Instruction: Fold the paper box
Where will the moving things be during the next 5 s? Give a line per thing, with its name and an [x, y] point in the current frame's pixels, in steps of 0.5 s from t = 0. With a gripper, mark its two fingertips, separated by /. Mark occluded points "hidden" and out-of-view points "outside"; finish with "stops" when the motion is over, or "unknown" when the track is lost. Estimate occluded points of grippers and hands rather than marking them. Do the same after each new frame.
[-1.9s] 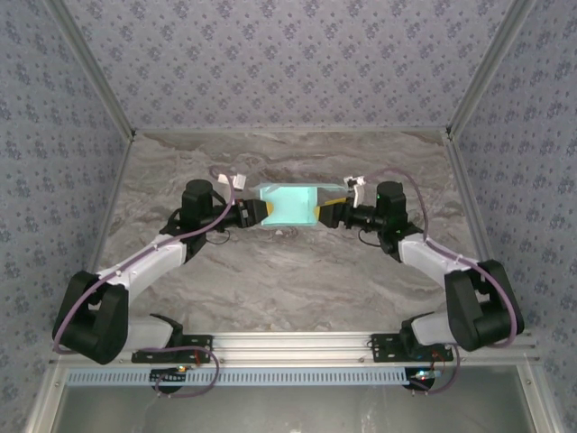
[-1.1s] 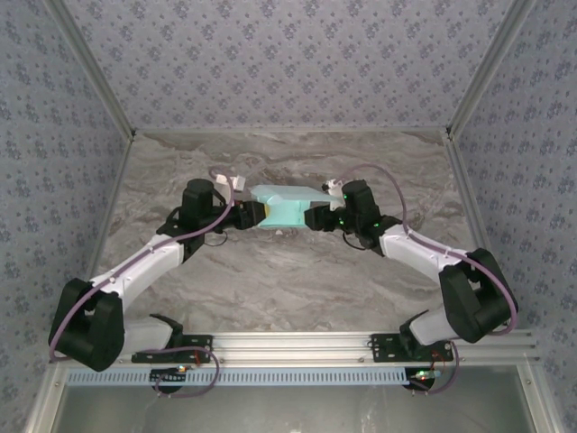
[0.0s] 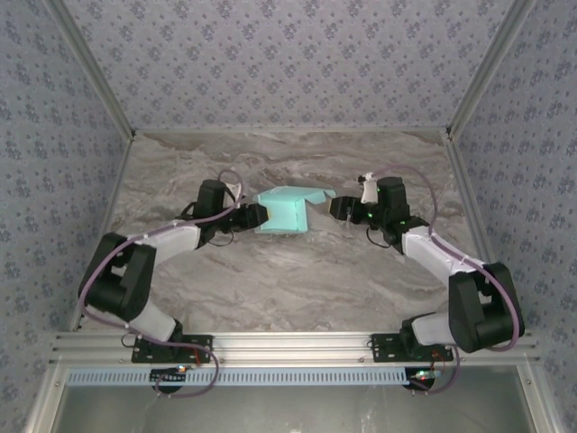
mint green paper box: [286, 208] [288, 206] [288, 205] [287, 205] [279, 209] [276, 209] [274, 209] [273, 210] stops
robot's left gripper: [262, 218]/[269, 215] [262, 224]/[276, 218] [243, 206]/[260, 202] [244, 203]/[257, 203] [247, 198]/[256, 198] [240, 198]/[256, 196] [224, 198]/[244, 194] [240, 206]/[255, 208] [241, 204]/[250, 205] [221, 199]/[240, 200] [233, 196]/[242, 197]
robot's right gripper: [330, 204]/[346, 206] [343, 199]/[359, 203] [336, 163]/[352, 168] [311, 166]/[323, 170] [301, 187]/[313, 192] [308, 183]/[319, 191] [320, 186]/[329, 188] [300, 200]/[309, 197] [296, 202]/[302, 199] stops

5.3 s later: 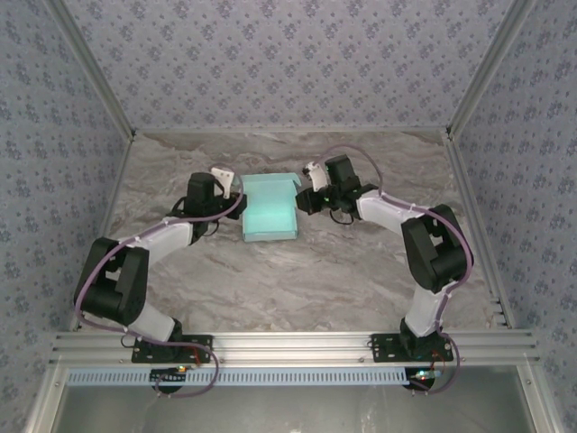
mint green paper box: [270, 207] [271, 211] [277, 217] [276, 215] [275, 213] [274, 210] [274, 216] [274, 222] [274, 226] [269, 225] [269, 225]
robot's left gripper: [241, 196]/[245, 197] [245, 201]/[249, 201] [246, 211]/[250, 211] [241, 209]/[247, 210] [204, 201]/[230, 193] [218, 199]/[227, 171] [241, 200]/[246, 172] [249, 207]/[254, 182] [246, 208]/[250, 181] [231, 226]/[236, 198] [233, 217]/[238, 190]
robot's right gripper: [295, 201]/[297, 200] [294, 208]/[296, 207] [300, 219]/[303, 218] [314, 204]/[328, 199] [336, 164]/[350, 173] [309, 168]/[319, 189] [300, 173]/[306, 194] [294, 191]/[300, 212] [292, 193]/[298, 213] [294, 200]/[301, 219] [293, 197]/[300, 217]

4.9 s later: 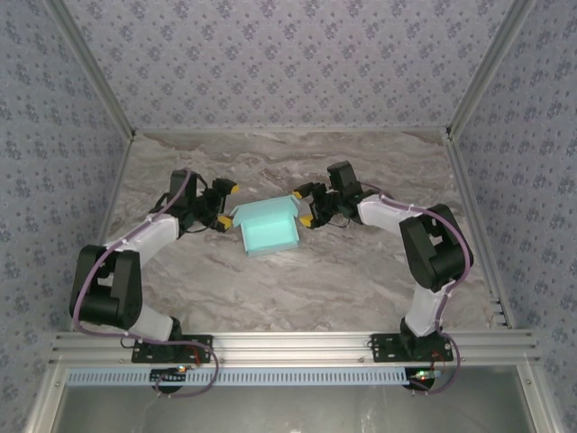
mint green paper box: [269, 225] [269, 226] [270, 227] [269, 231] [266, 237] [266, 239] [267, 238] [268, 237] [271, 225] [273, 210] [279, 213]
robot's left gripper: [233, 217]/[237, 190] [237, 217]/[242, 191] [240, 216]/[245, 190] [247, 212]/[253, 185] [207, 212]/[225, 189] [205, 250]/[228, 234] [214, 252]/[238, 242] [198, 245]/[224, 232] [195, 246]/[222, 233] [201, 228]/[227, 218] [223, 211]/[248, 214]
robot's right gripper: [294, 197]/[300, 217] [291, 194]/[297, 214] [287, 197]/[293, 215] [286, 197]/[293, 216] [310, 185]/[323, 198] [298, 228]/[312, 220] [284, 227]/[292, 218] [281, 220]/[288, 209] [280, 213]/[281, 212] [302, 202]/[302, 202] [311, 201]/[311, 200]

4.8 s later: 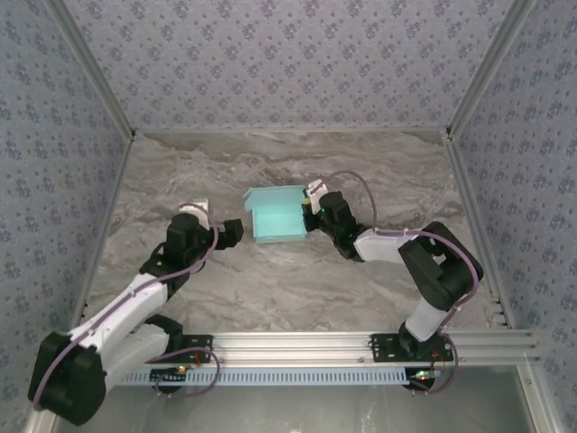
mint green paper box: [279, 213] [280, 214] [281, 215] [284, 219] [287, 224] stops
robot's left gripper: [209, 222]/[238, 221] [240, 209]/[256, 215] [254, 199]/[260, 201] [255, 200]/[260, 200] [262, 209]/[268, 209] [264, 214]/[271, 214] [264, 216]/[273, 214] [264, 225]/[280, 223] [261, 231]/[275, 230] [266, 228]/[276, 227] [259, 233]/[272, 233]
robot's right gripper: [306, 202]/[307, 202] [311, 201]/[311, 201] [306, 202]/[307, 202] [305, 204]/[305, 204] [310, 209]/[310, 209] [311, 213]/[312, 213] [312, 213]/[313, 213] [312, 213]/[313, 213] [310, 214]/[311, 214] [310, 215]/[312, 215] [308, 224]/[317, 223]

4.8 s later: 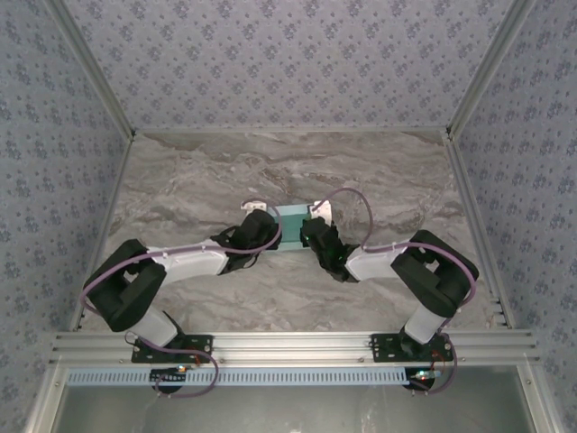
robot's left gripper: [264, 229]/[276, 229] [252, 237]/[271, 238] [223, 212]/[248, 209] [239, 193]/[264, 190] [244, 217]/[266, 219] [249, 222]/[270, 224] [256, 222]/[267, 221] [254, 222]/[260, 220] [252, 224]/[262, 220] [276, 220]/[292, 250] [273, 217]/[282, 243]
robot's right gripper: [309, 219]/[314, 219] [309, 231]/[323, 228] [318, 225]/[335, 219] [312, 190]/[331, 185] [310, 219]/[325, 215] [313, 224]/[328, 221] [317, 209]/[334, 218] [302, 213]/[315, 227] [294, 218]/[300, 227] [299, 216]/[305, 228] [303, 216]/[309, 229]

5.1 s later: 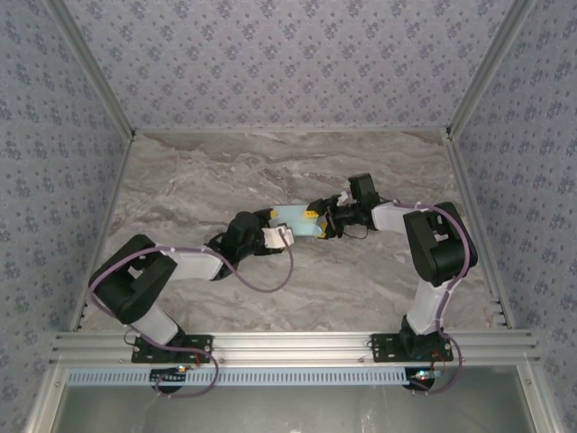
mint green paper box: [297, 221] [299, 218] [297, 216] [290, 215] [282, 214] [280, 213] [280, 213] [279, 213] [276, 214] [275, 215] [271, 226]
robot's left gripper: [276, 215]/[282, 237] [281, 211]/[285, 228] [280, 209]/[283, 224] [273, 215]/[275, 230] [268, 202]/[272, 220] [270, 201]/[275, 222] [262, 179]/[275, 203] [223, 168]/[251, 168] [253, 165]/[273, 160] [265, 179]/[283, 174] [264, 181]/[281, 176]
robot's right gripper: [303, 215]/[308, 229] [305, 215]/[311, 232] [315, 209]/[324, 231] [336, 201]/[351, 217] [332, 202]/[350, 211] [319, 200]/[339, 202] [307, 210]/[325, 193] [309, 216]/[321, 188] [306, 210]/[316, 180] [298, 213]/[300, 183] [296, 220]/[297, 194]

